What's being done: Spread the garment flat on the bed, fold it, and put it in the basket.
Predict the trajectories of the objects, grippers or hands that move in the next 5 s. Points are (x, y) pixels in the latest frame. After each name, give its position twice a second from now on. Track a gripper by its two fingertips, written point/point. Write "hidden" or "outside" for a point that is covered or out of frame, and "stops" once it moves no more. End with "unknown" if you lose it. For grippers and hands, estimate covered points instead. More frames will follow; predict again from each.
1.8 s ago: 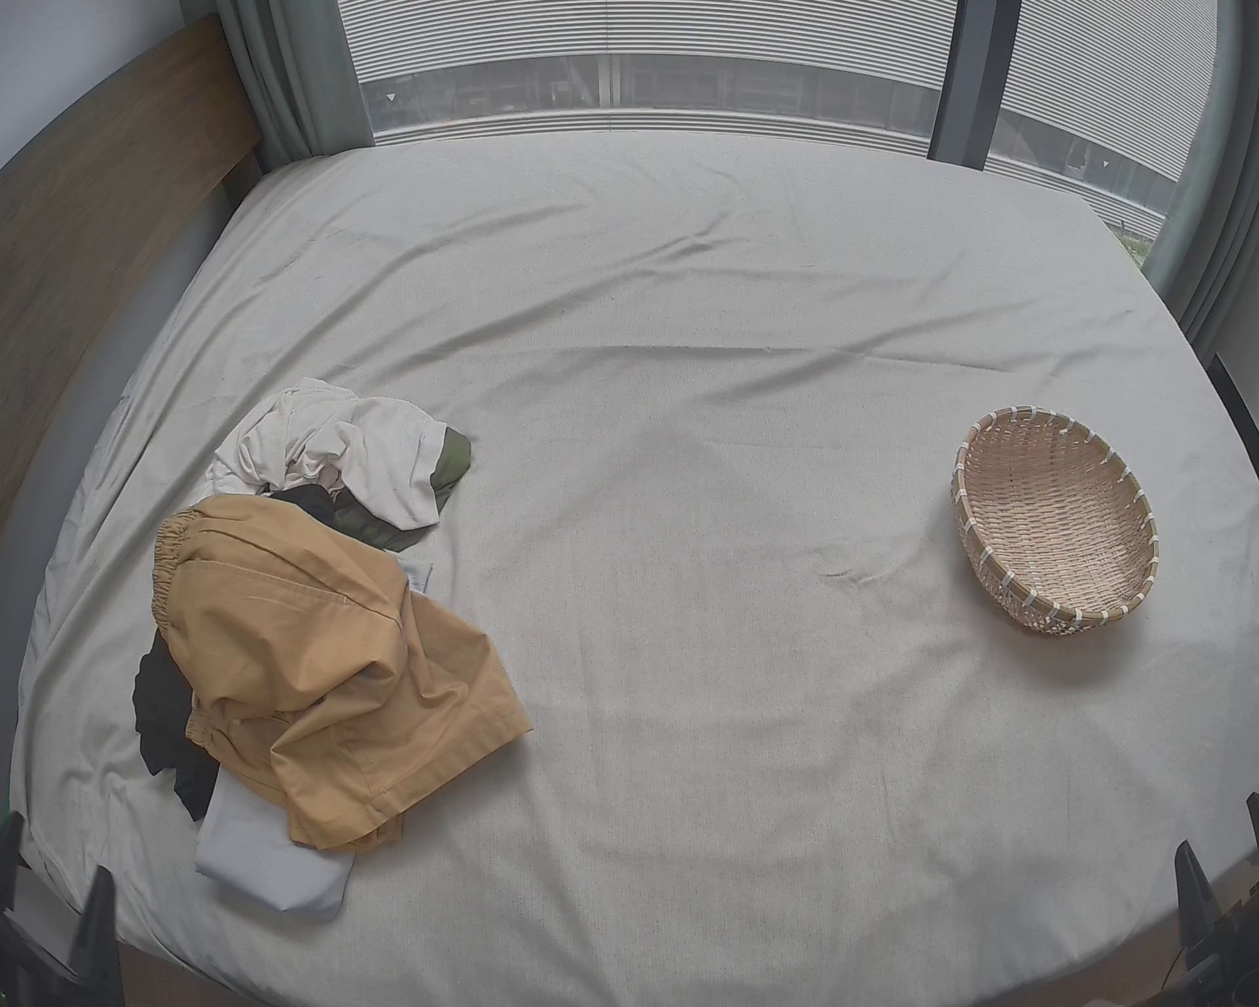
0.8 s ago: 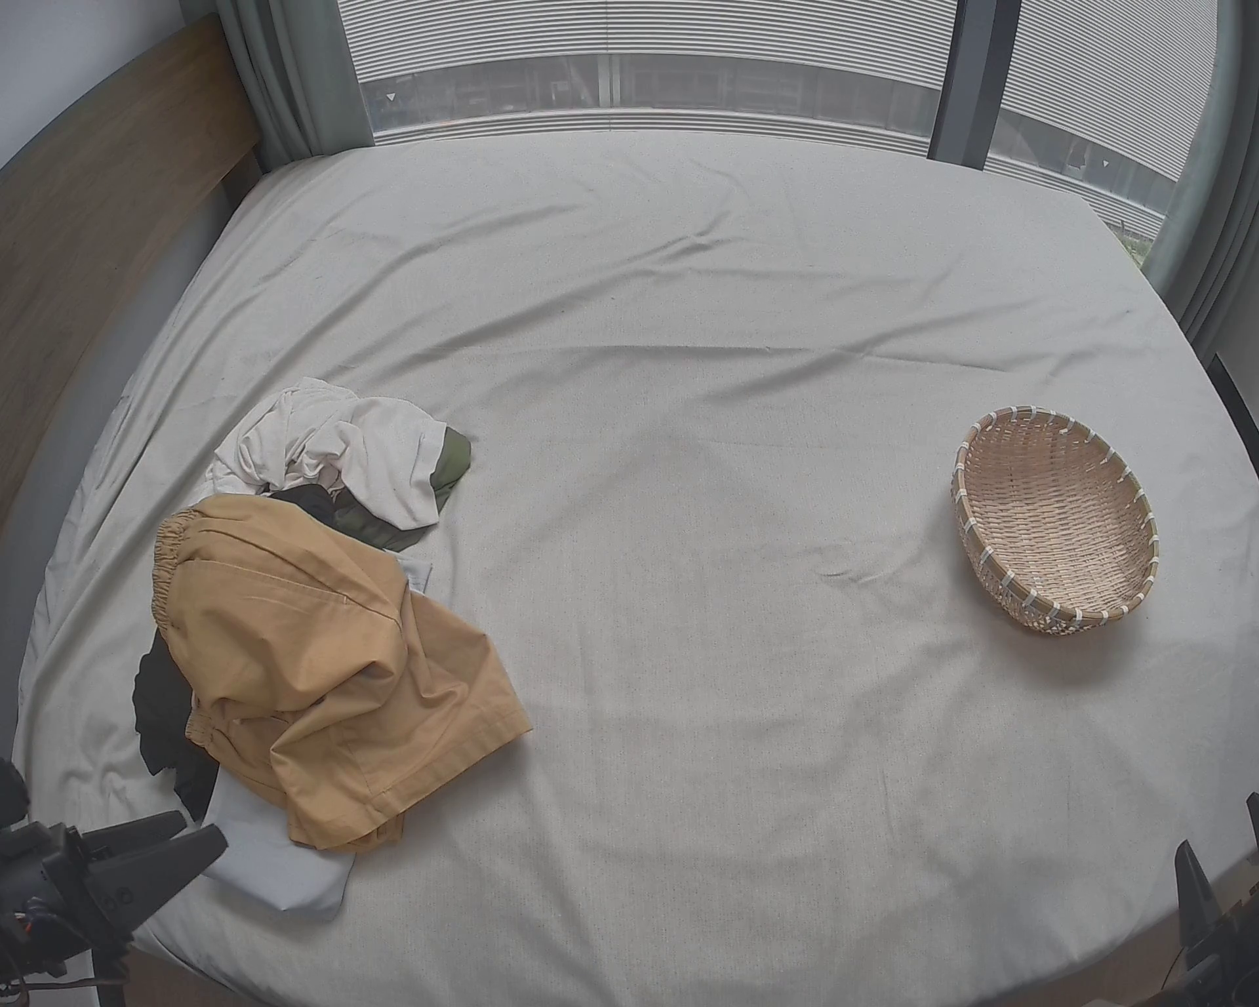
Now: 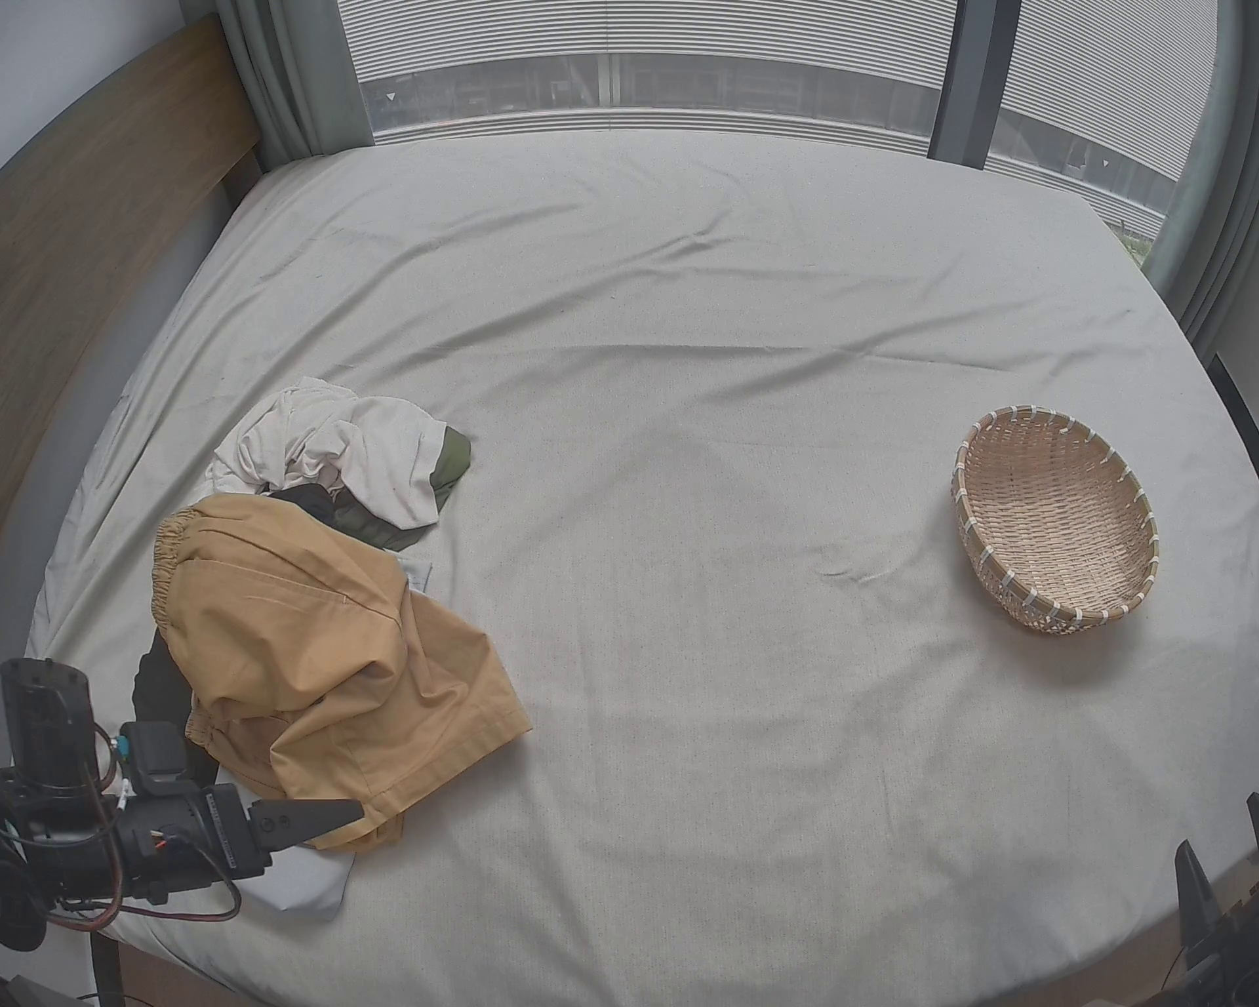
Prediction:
tan drawstring shorts: (330, 669) (330, 669) (330, 669) (330, 668) (331, 664) (334, 650) (342, 647) (383, 664) (426, 684) (449, 685) (460, 683)
robot's left gripper: (299, 824)/(361, 806) (338, 845)/(403, 817) (361, 847)/(426, 819) (381, 872)/(445, 843) (390, 827)/(454, 798) (391, 800)/(445, 771) (428, 785)/(431, 783) (515, 779)/(519, 778) (631, 787)/(635, 787) (694, 770)/(699, 770) (725, 752)/(730, 752)

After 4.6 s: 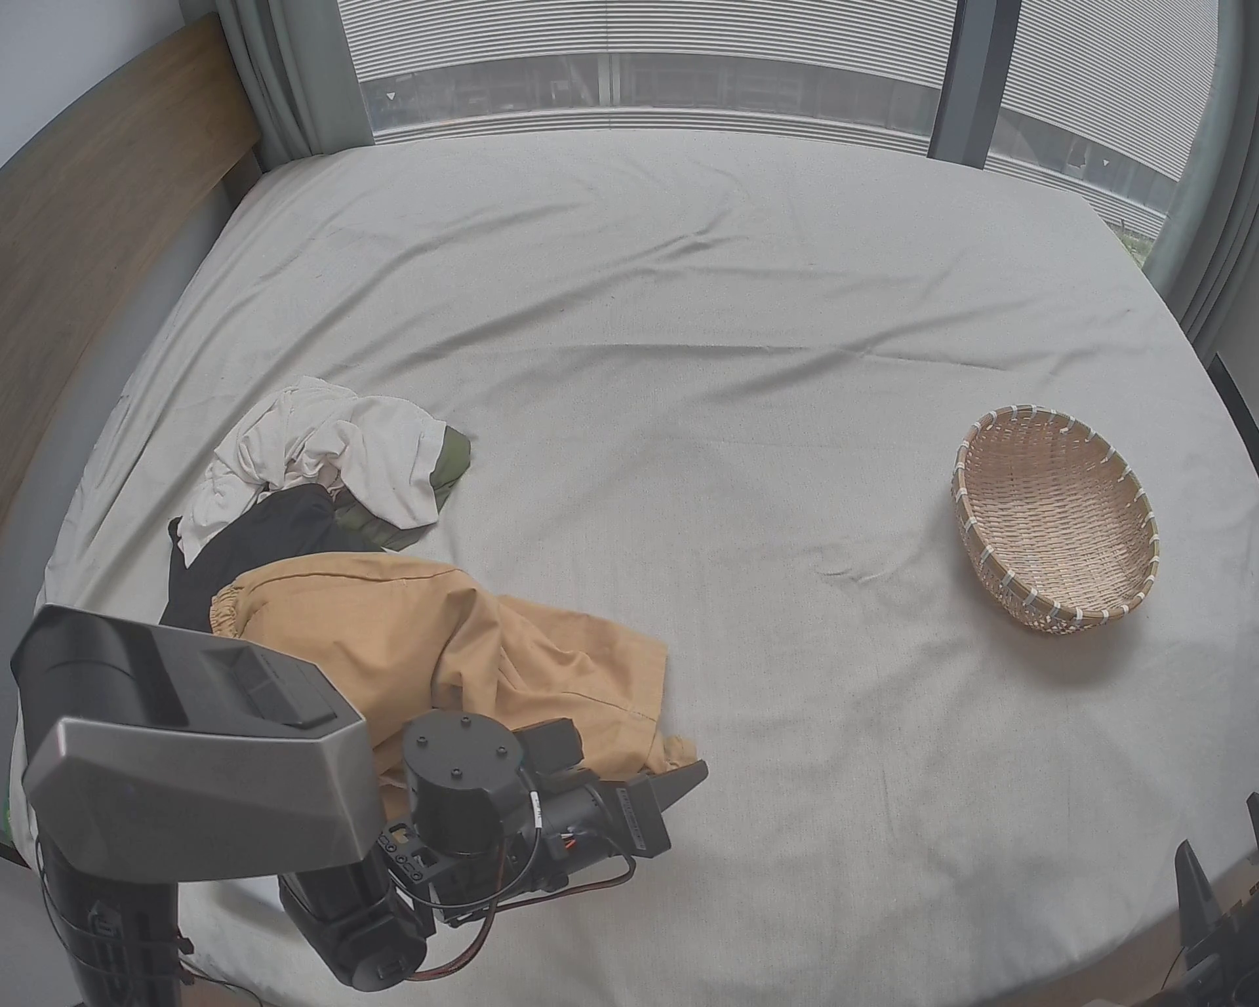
tan drawstring shorts: (452, 684) (462, 682) (457, 695) (452, 708) (453, 708) (454, 708) (456, 708) (465, 710) (513, 726) (561, 735) (588, 735)
robot's left gripper: (701, 765)/(705, 765) (721, 756)/(728, 756) (640, 763)/(729, 761) (560, 779)/(651, 780) (497, 843)/(585, 840) (493, 848)/(576, 835) (507, 816)/(570, 802) (561, 791)/(566, 790) (633, 785)/(638, 784) (697, 794)/(703, 794) (732, 784)/(738, 784)

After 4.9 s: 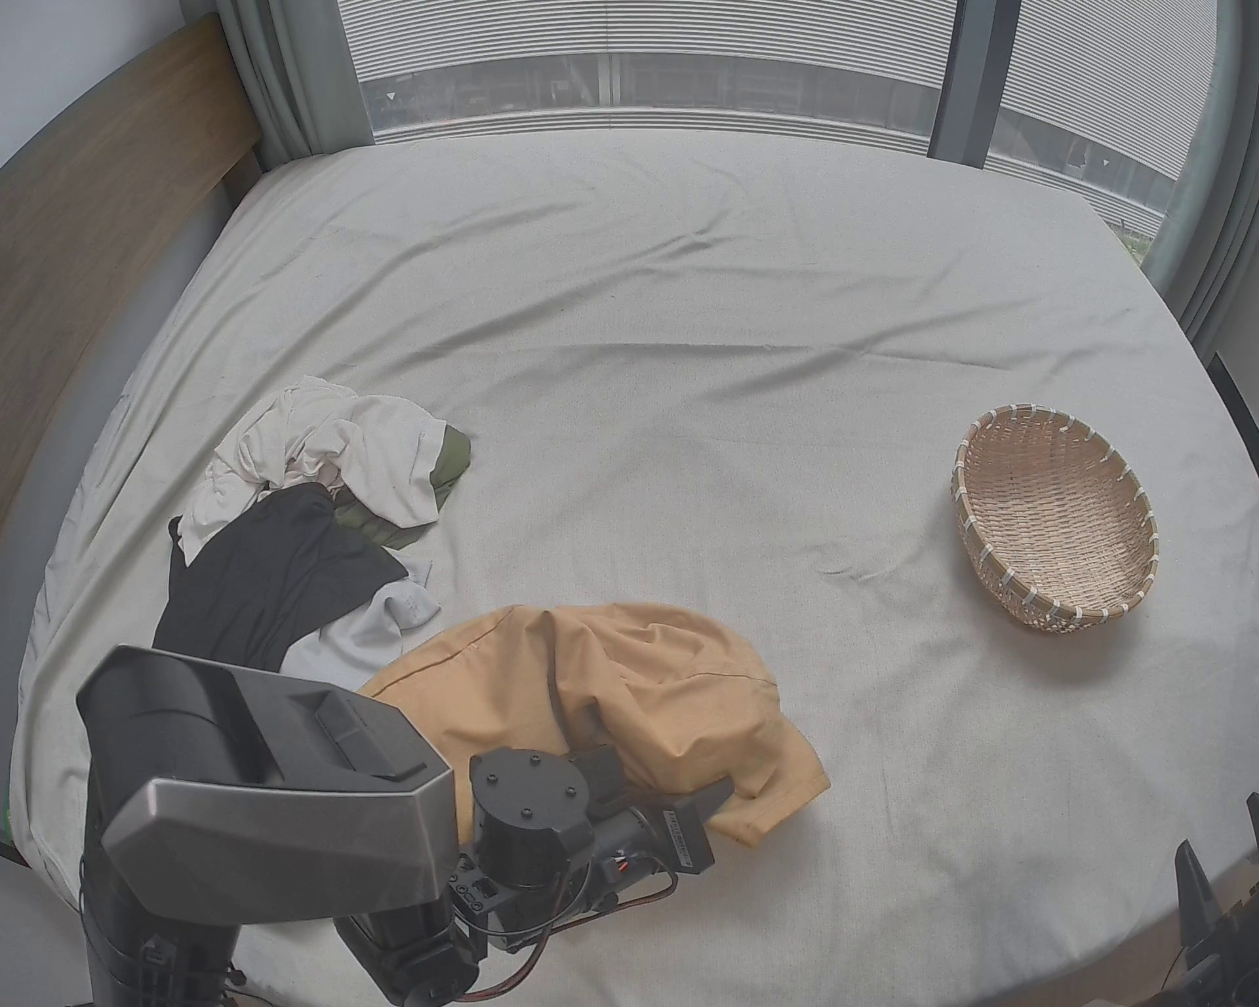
robot's left gripper: (727, 782)/(733, 782) (713, 787)/(769, 787) (647, 821)/(742, 825) (526, 792)/(620, 793) (339, 729)/(403, 690) (333, 791)/(398, 753) (357, 792)/(422, 755) (354, 803)/(419, 766) (358, 762)/(417, 719) (355, 691)/(405, 637) (401, 720)/(458, 673)

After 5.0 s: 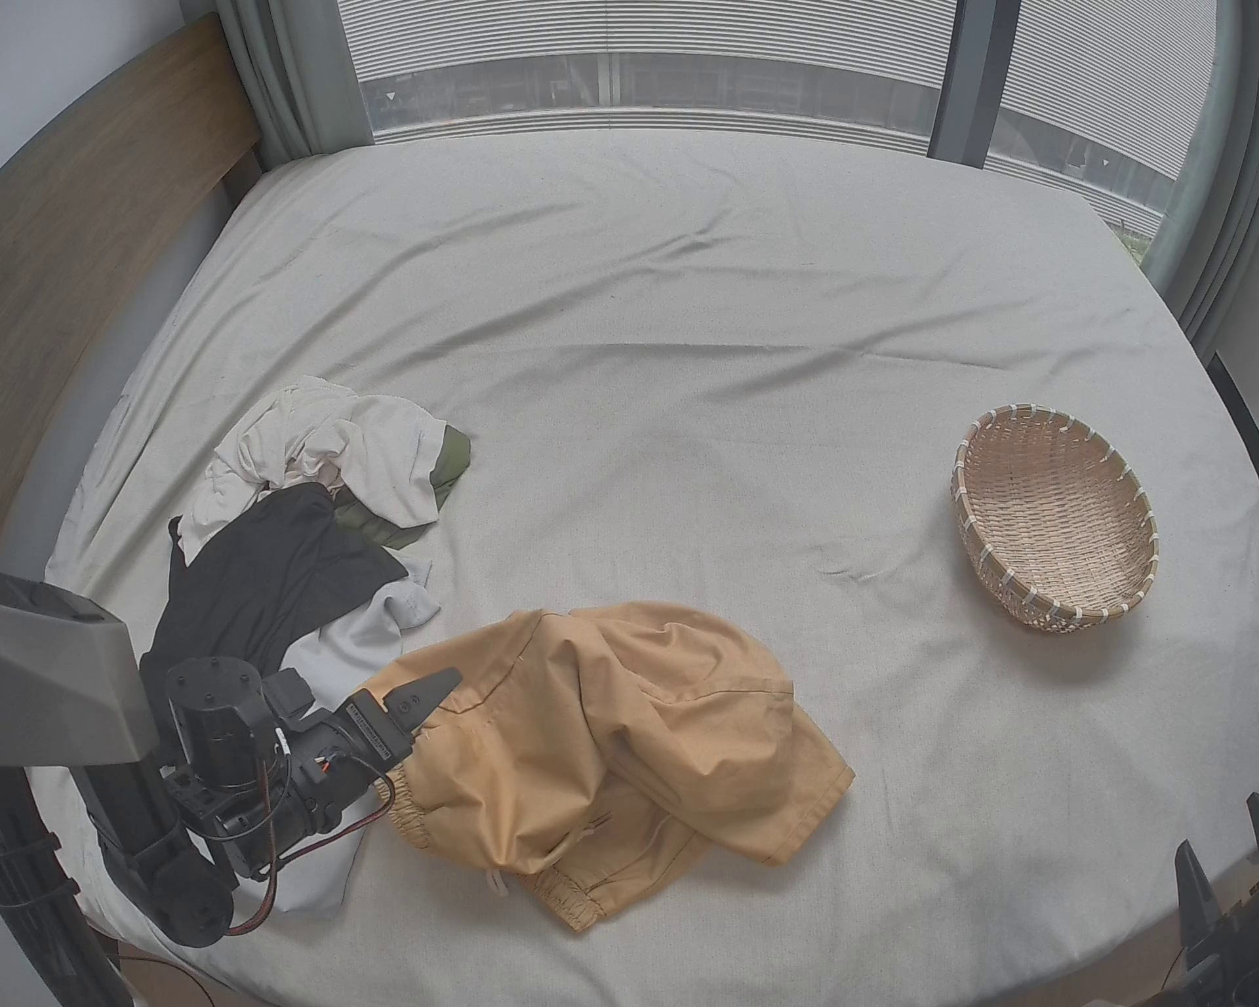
tan drawstring shorts: (600, 749) (601, 746) (591, 738) (585, 738) (583, 741) (581, 735) (582, 723) (587, 711) (612, 697) (633, 684) (635, 678)
robot's left gripper: (401, 720)/(458, 673) (417, 694)/(423, 688) (358, 581)/(360, 577) (368, 665)/(401, 604) (397, 728)/(442, 670) (407, 697)/(423, 675) (421, 655)/(423, 651) (477, 552)/(481, 552) (570, 528)/(574, 530) (627, 469)/(632, 470) (638, 455)/(643, 455)

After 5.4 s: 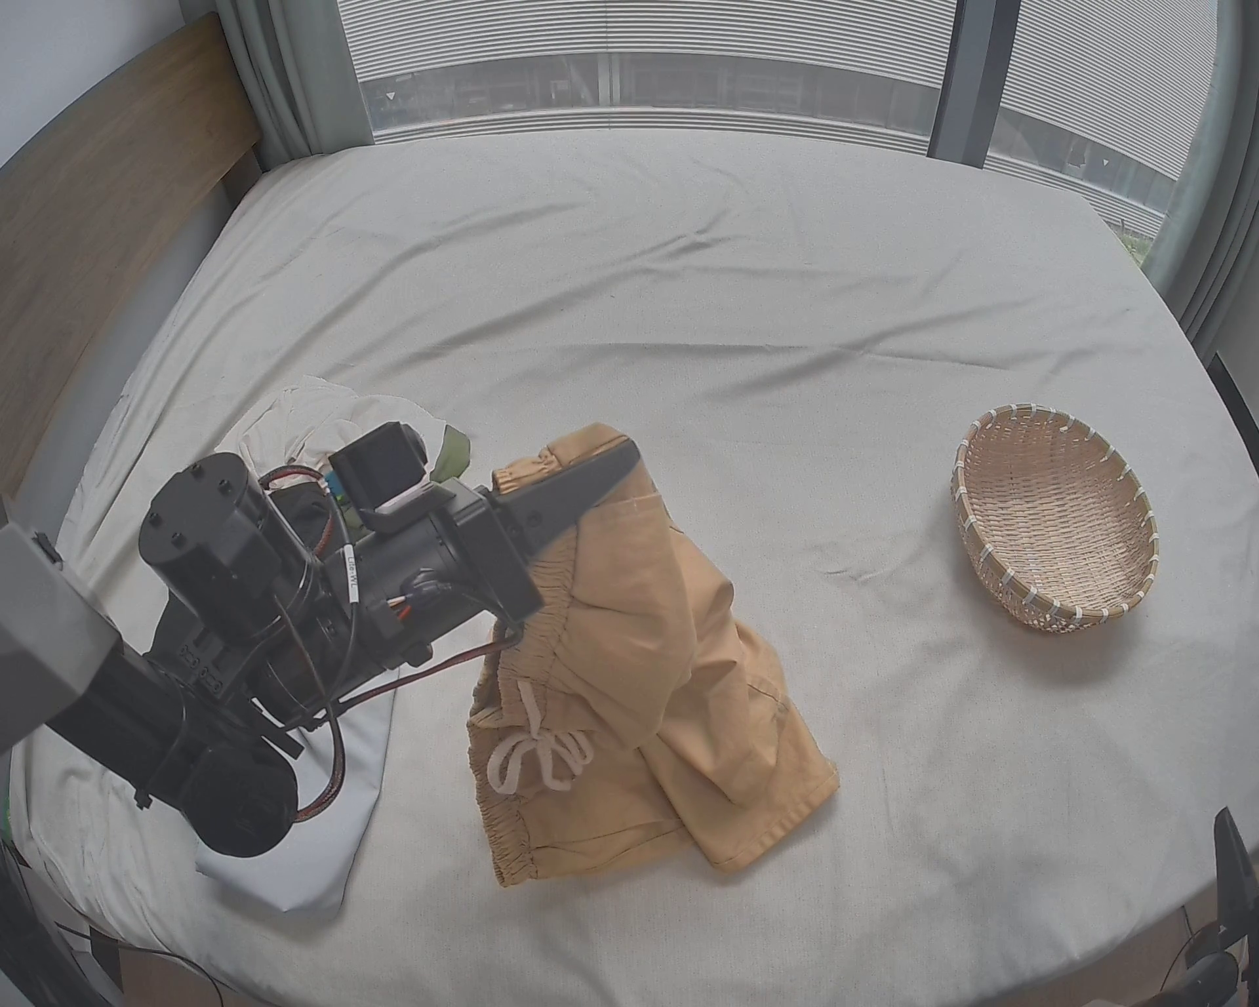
robot's left gripper: (623, 448)/(628, 448) (612, 443)/(616, 443) (607, 441)/(612, 442) (599, 441)/(603, 441) (591, 435)/(595, 435) (588, 439)/(593, 440) stops
robot's right gripper: (1228, 804)/outside (1215, 730)/(1204, 712) (1015, 643)/(1043, 659) (876, 645)/(929, 669) (788, 690)/(855, 708) (731, 715)/(802, 730) (698, 703)/(770, 718) (728, 696)/(795, 716) (714, 661)/(774, 676) (735, 668)/(789, 688) (741, 638)/(790, 665)

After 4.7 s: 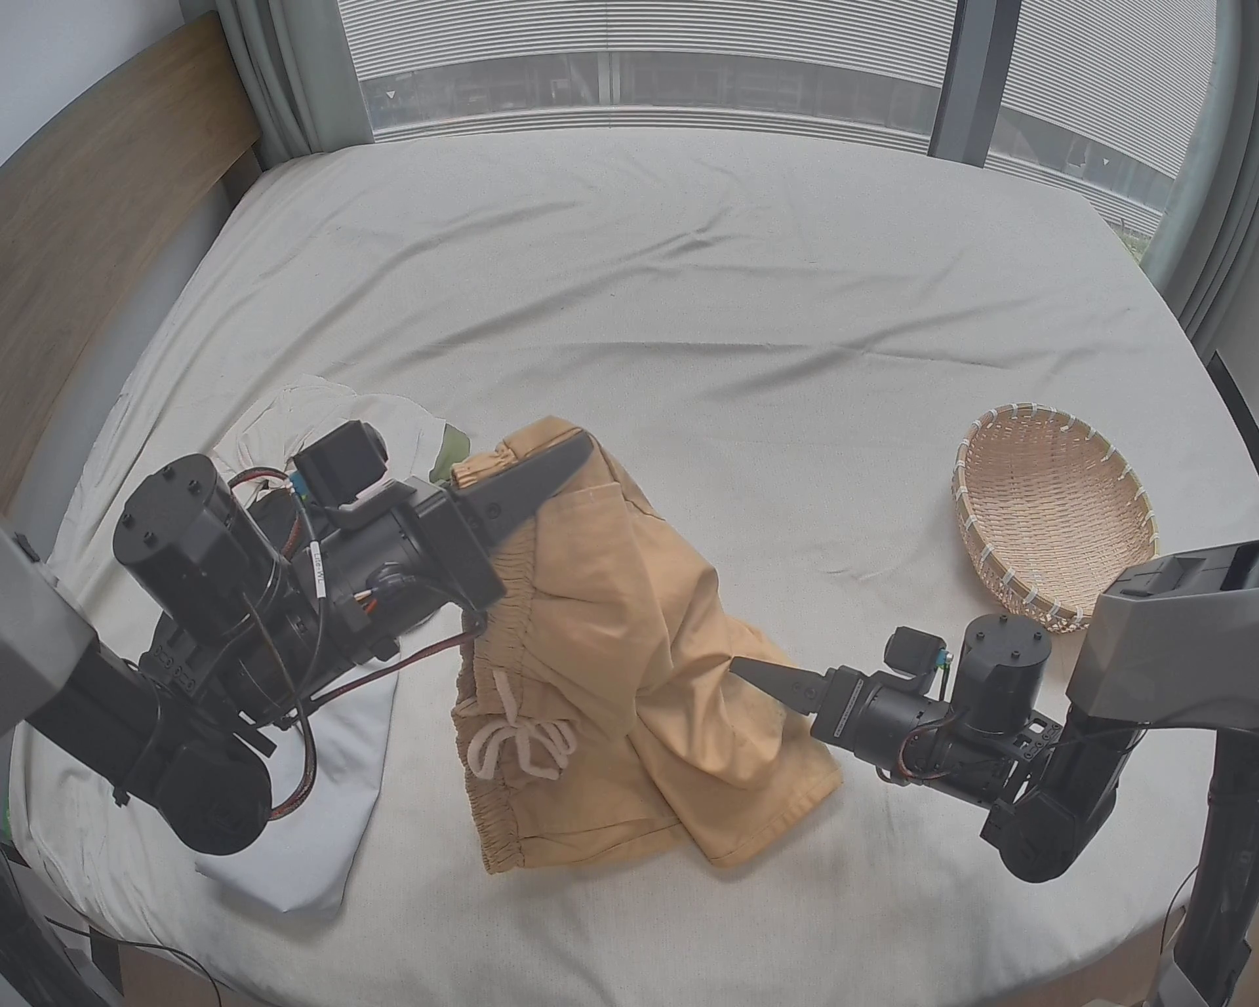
tan drawstring shorts: (624, 667) (624, 668) (624, 669) (665, 631) (706, 629) (692, 679) (683, 684) stops
robot's left gripper: (579, 441)/(584, 441) (579, 440)/(584, 440) (577, 447)/(582, 448) (561, 454)/(566, 454) (520, 519)/(524, 520) (523, 587)/(526, 588) (517, 578)/(521, 579) stops
robot's right gripper: (739, 654)/(790, 679) (748, 637)/(787, 664) (783, 652)/(785, 653) (933, 562)/(934, 565) (1039, 518)/(1040, 520) (976, 631)/(977, 632) (927, 676)/(935, 683) (897, 657)/(929, 685) (866, 662)/(897, 691) (860, 650)/(888, 682) (850, 641)/(876, 674)

